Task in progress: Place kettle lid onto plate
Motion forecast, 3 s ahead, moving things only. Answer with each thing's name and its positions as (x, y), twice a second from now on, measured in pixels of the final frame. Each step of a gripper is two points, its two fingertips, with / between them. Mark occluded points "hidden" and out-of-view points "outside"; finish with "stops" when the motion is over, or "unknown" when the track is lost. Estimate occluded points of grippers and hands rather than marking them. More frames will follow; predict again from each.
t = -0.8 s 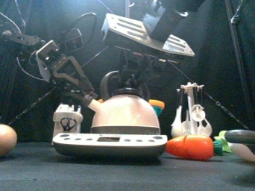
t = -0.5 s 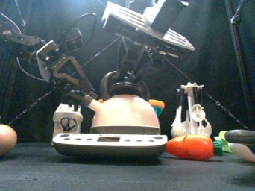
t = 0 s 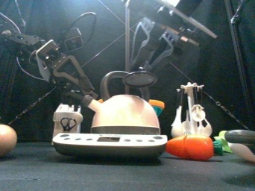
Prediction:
black kettle lid: (140, 78) (200, 80) (230, 102) (245, 122) (215, 128) (196, 134) hidden
left gripper: (96, 96)/(88, 102) (86, 85)/(86, 99) (84, 84)/(85, 98) (84, 84)/(85, 98) (83, 84)/(84, 98) (81, 80)/(82, 95) (78, 74)/(80, 89)
right gripper: (135, 70)/(146, 71) (191, 74)/(201, 73) (221, 95)/(231, 96) (236, 115)/(245, 116) (206, 122)/(215, 123) (188, 131)/(197, 132) (187, 137)/(198, 138)

